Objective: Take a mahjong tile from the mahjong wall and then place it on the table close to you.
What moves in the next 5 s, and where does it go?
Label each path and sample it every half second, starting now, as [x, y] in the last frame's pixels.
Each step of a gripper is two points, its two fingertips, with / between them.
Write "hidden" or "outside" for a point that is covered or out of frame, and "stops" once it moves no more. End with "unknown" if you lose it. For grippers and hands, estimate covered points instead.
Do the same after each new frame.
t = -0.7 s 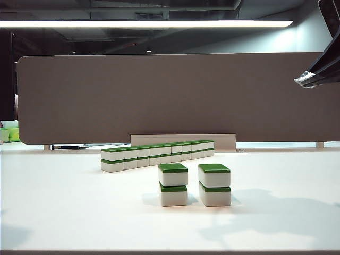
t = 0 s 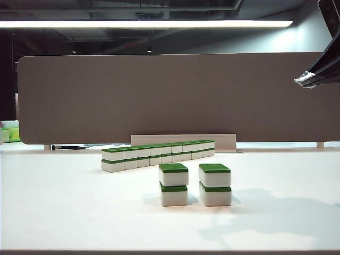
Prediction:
robot's right gripper: [304, 82]/[304, 82] [304, 82]/[304, 82] [304, 82]/[304, 82] [303, 83]/[303, 83] [322, 64]/[322, 64] outside outside outside outside stops

